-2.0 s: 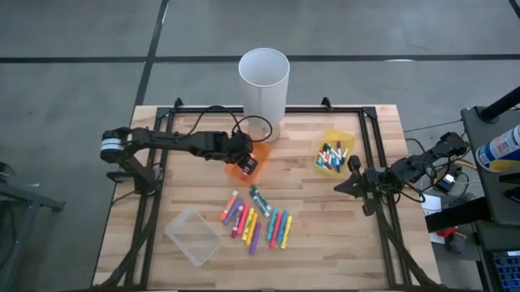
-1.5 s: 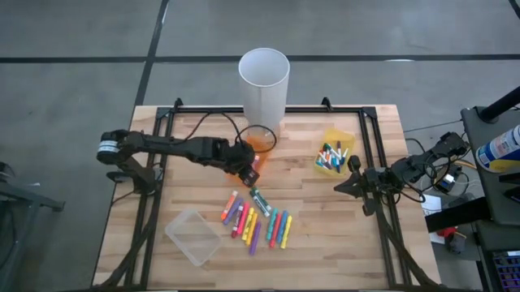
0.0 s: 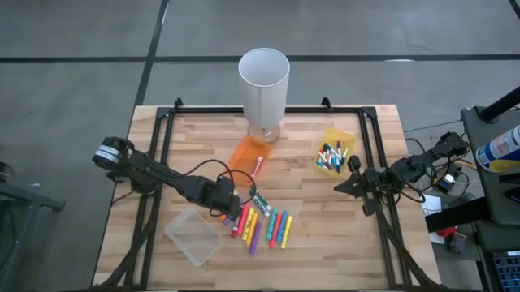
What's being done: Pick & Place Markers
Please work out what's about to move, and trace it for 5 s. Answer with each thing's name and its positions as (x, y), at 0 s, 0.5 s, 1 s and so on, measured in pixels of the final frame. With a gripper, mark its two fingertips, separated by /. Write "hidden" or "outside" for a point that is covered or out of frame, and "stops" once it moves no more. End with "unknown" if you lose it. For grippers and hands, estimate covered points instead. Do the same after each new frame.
orange marker: (229, 205) (228, 206) (226, 205) (225, 203) hidden (237, 162) (241, 155) (243, 161) (244, 164) stops
robot's left gripper: (226, 200)/(232, 205) (226, 202)/(232, 206) (229, 202)/(231, 204) (225, 195)/(227, 197) (233, 174)/(235, 176) (242, 156)/(244, 158) (243, 152)/(245, 153) (245, 159)/(247, 160) stops

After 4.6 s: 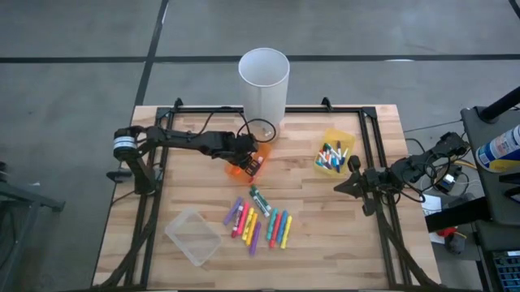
green marker: (262, 198) (262, 198) (262, 198) (262, 198) (262, 198) (262, 198) (262, 198) hidden (289, 182) (311, 173) (311, 174)
robot's left gripper: (245, 160)/(248, 162) (245, 159)/(249, 162) (250, 158)/(254, 163) (256, 164)/(260, 170) (262, 171)/(264, 178) (265, 182)/(266, 190) (265, 199)/(264, 206) (261, 206)/(258, 213) (261, 202)/(259, 209) (269, 196)/(266, 202) (273, 196)/(269, 202)

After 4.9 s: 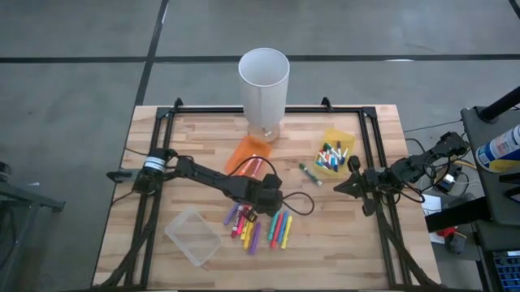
robot's left gripper: (271, 196)/(268, 202) (274, 196)/(270, 202) (271, 200)/(267, 206) (269, 202)/(266, 206) (266, 201)/(265, 204) (265, 196)/(265, 198) (263, 169)/(263, 172) (252, 154)/(254, 157) stops

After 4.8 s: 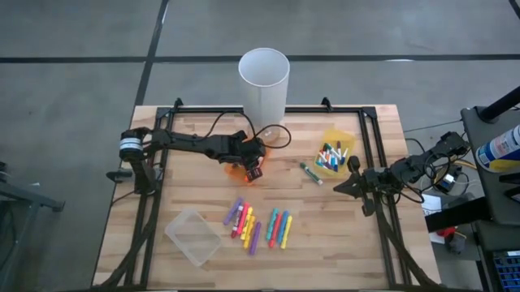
robot's left gripper: (253, 154)/(256, 160) (253, 148)/(256, 154) (267, 166)/(268, 174) (267, 177)/(266, 186) (268, 185)/(266, 194) stops
robot's right gripper: (333, 190)/(333, 190) (333, 190)/(333, 190) (333, 190)/(333, 190) (335, 188)/(335, 187) (331, 184)/(330, 184) (317, 187)/(319, 181) (316, 188)/(321, 182) (315, 184)/(320, 179) (315, 182)/(321, 178) (316, 185)/(321, 180) (315, 185)/(317, 182)

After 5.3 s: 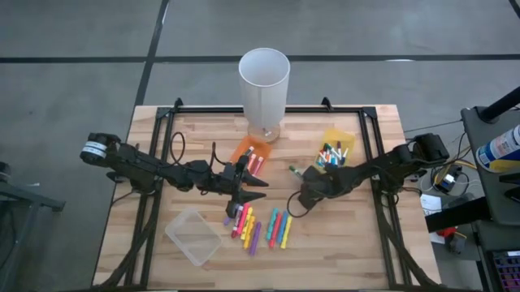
green marker: (301, 176) (289, 180) (288, 170) (279, 183) (274, 184) (271, 183) (271, 183) (255, 162) (244, 154) (241, 155) (242, 160)
robot's left gripper: (268, 185)/(266, 194) (268, 186)/(267, 195) (268, 178)/(268, 187) (267, 172)/(268, 181) (268, 177)/(269, 185) (269, 179)/(269, 186) (269, 180)/(269, 183) (257, 157)/(258, 159) (247, 147)/(249, 149) (244, 145)/(246, 147) (242, 143)/(248, 147)
robot's right gripper: (308, 186)/(310, 184) (299, 189)/(300, 186) (296, 179)/(298, 176) (287, 190)/(289, 187) (282, 191)/(284, 188) (279, 189)/(281, 186) (277, 191)/(280, 186) (290, 198)/(296, 186) stops

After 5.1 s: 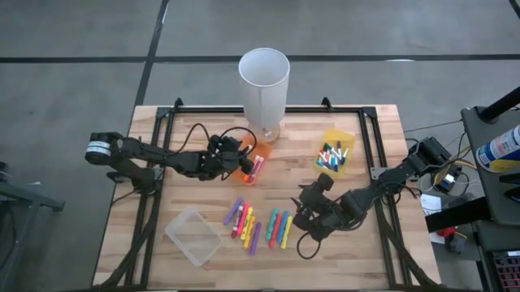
robot's left gripper: (242, 143)/(248, 147) (252, 149)/(257, 154) (260, 171)/(264, 177) (256, 204)/(258, 209) (241, 212)/(245, 217) (238, 216)/(242, 222) (234, 215)/(239, 221) (235, 210)/(240, 216) (235, 210)/(239, 215) (240, 211)/(241, 213) (244, 195)/(245, 198)
robot's right gripper: (292, 197)/(299, 186) (294, 197)/(300, 186) (297, 196)/(303, 185) (300, 194)/(307, 184) (302, 195)/(309, 185) (302, 195)/(309, 185) (302, 196)/(309, 186) (302, 196)/(309, 186) (302, 196)/(309, 186) (302, 196)/(309, 186) (302, 187)/(309, 176)

